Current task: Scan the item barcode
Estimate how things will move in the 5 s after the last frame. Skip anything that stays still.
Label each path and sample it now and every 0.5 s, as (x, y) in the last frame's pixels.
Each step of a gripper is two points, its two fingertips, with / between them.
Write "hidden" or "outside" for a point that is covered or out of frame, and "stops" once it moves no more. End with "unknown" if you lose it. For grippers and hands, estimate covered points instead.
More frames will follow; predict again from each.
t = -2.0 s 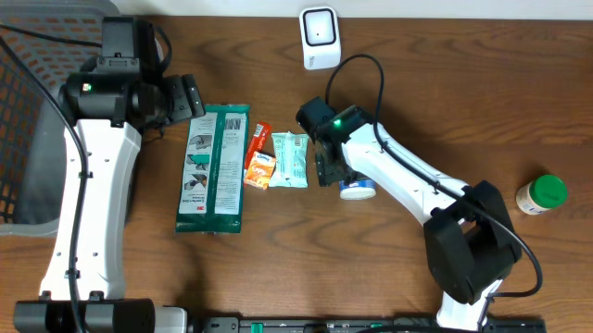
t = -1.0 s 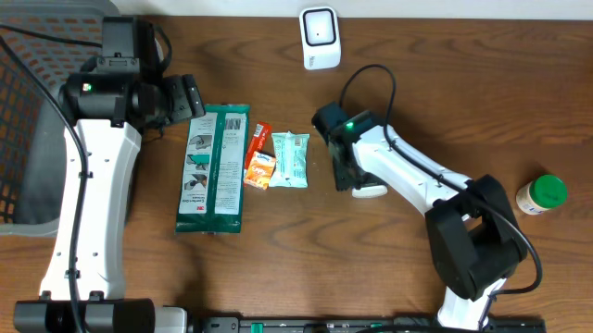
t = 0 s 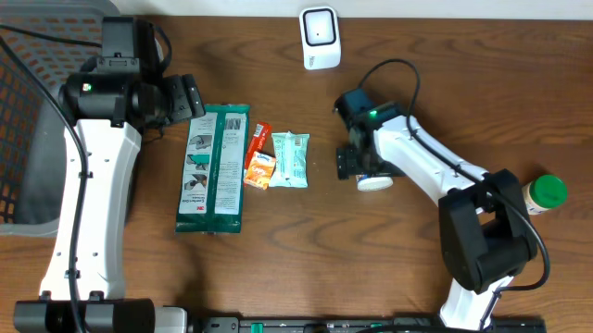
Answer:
white tub with blue label: (372, 170) (373, 170) (370, 170) (370, 171) (371, 175) (365, 158) (363, 134) (366, 122) (368, 114) (380, 101) (384, 88)
robot's right gripper: (349, 173)/(390, 171) (351, 168)/(391, 165) (353, 167)/(388, 165) (353, 167)/(386, 164) (356, 171)/(384, 168) (354, 160)/(384, 157) (347, 128)/(378, 127) (356, 116)/(381, 121) (356, 110)/(375, 117) (374, 95)/(387, 104) (375, 82)/(390, 89)

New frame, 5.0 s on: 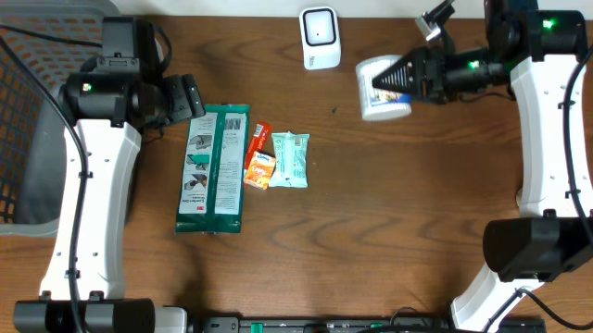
white tub with blue label: (384, 88) (359, 61) (345, 23) (321, 26) (320, 28) (321, 30) (332, 32) (349, 36) (420, 55) (507, 116) (521, 160)
robot's right gripper: (375, 82)/(390, 89) (347, 55)/(375, 60) (328, 6)/(354, 16) (318, 9)/(342, 21) (309, 21)/(333, 31) (313, 21)/(336, 32) (313, 20)/(337, 32) (320, 27)/(344, 38) (420, 43)/(448, 59) (504, 107)/(530, 129) (517, 148)/(538, 170)

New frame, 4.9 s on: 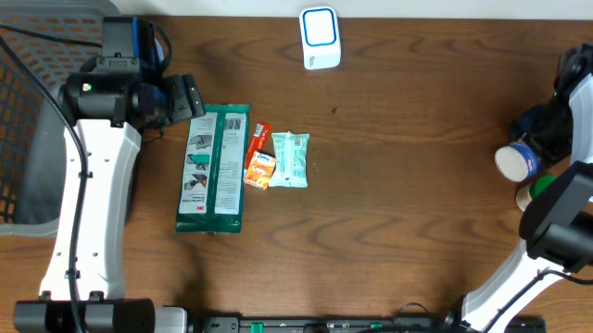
white tub with blue label: (522, 158) (519, 165) (517, 168) (517, 165) (518, 166) (519, 168) hidden (520, 170) stops
robot's left gripper: (149, 114)/(194, 103) (148, 114)/(194, 103) (148, 114)/(194, 103) (148, 114)/(194, 103) (148, 114)/(194, 103) (148, 114)/(194, 103) (148, 114)/(194, 103) (148, 114)/(194, 103) (150, 109)/(200, 96) (230, 133)/(232, 133) (271, 128)/(272, 128)
robot's right gripper: (516, 144)/(538, 167) (514, 150)/(534, 172) (507, 150)/(535, 180) (510, 140)/(540, 173) (517, 96)/(547, 125) (447, 91)/(472, 110) (334, 105)/(367, 110) (294, 145)/(327, 144) (326, 135)/(349, 138) (339, 139)/(344, 139) (341, 153)/(351, 155)

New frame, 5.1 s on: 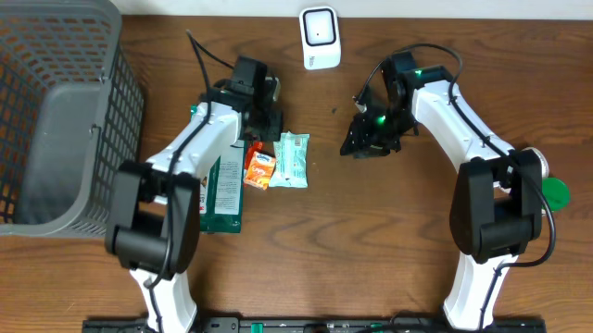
mint green wipes packet: (289, 160) (305, 165) (320, 170) (322, 172) (325, 174) (329, 175) (330, 175) (337, 174) (338, 170) stops
robot's left gripper: (272, 131)/(273, 131) (289, 161)/(290, 161) (302, 180)/(304, 180) (296, 131)/(297, 131) (296, 151)/(298, 151) (298, 180)/(299, 180) (295, 168)/(297, 168) (309, 184)/(310, 184) (310, 185)/(312, 186) (308, 185)/(310, 185) (290, 137)/(292, 137)
robot's right gripper: (342, 153)/(352, 155) (342, 153)/(354, 155) (345, 153)/(372, 159) (356, 154)/(384, 162) (357, 159)/(386, 167) (357, 173)/(386, 182) (347, 176)/(368, 185) (339, 168)/(356, 176) (339, 163)/(351, 168) (335, 165)/(337, 166) (340, 169)/(340, 169)

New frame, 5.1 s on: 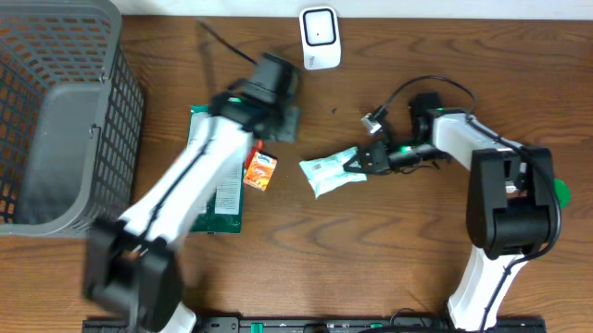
mint green wipes packet: (334, 171) (341, 179) (343, 160) (343, 149) (349, 102) (337, 55) (324, 9) (321, 21) (317, 29) (311, 25) (312, 18)
robot's left gripper: (277, 119)/(279, 120) (205, 100)/(208, 100) (177, 107)/(182, 105) (167, 113)/(195, 104) (156, 115)/(195, 103) stops
robot's right gripper: (346, 168)/(346, 168) (354, 172)/(355, 172) (358, 152)/(358, 152) (356, 145)/(356, 145) (356, 103)/(356, 103) (352, 68)/(353, 68) outside (323, 10)/(323, 10) (312, 31)/(312, 31) (310, 33)/(310, 32) (309, 19)/(310, 19)

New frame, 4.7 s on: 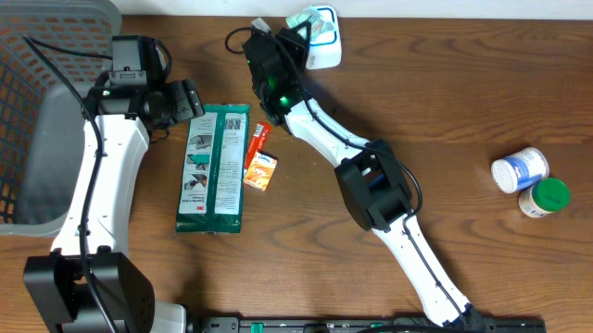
mint green wipes packet: (309, 23) (313, 15) (350, 25) (387, 35) (439, 79) (491, 123) (502, 133) (498, 133) (492, 133) stops
robot's right gripper: (309, 26)/(309, 26) (311, 18)/(312, 18) outside (403, 27)/(404, 27) (491, 89)/(492, 89) (486, 120)/(508, 120) (485, 126)/(530, 124) (498, 126)/(525, 126) (490, 125)/(528, 125) (451, 115)/(456, 116) (373, 127)/(400, 131)

